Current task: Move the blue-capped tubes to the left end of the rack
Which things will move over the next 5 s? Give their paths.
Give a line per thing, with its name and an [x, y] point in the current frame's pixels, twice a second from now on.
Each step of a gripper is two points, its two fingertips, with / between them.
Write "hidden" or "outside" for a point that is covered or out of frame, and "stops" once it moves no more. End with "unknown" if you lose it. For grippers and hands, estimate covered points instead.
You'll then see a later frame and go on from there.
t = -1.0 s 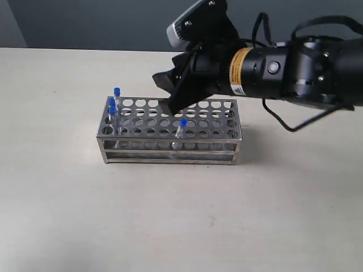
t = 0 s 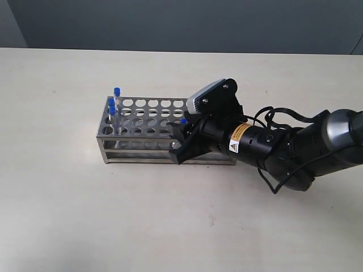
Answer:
blue-capped clear tube: [178, 138] [154, 102] [130, 67] [105, 97] [106, 108] [106, 115] hidden [112, 136] stops
robot's right gripper: [168, 127]/[186, 115] [171, 111]/[177, 107] [118, 51]/[124, 45] [88, 85]/[94, 79] [86, 94]/[92, 89] [88, 105]/[94, 99] [94, 115]/[107, 102] outside outside outside outside

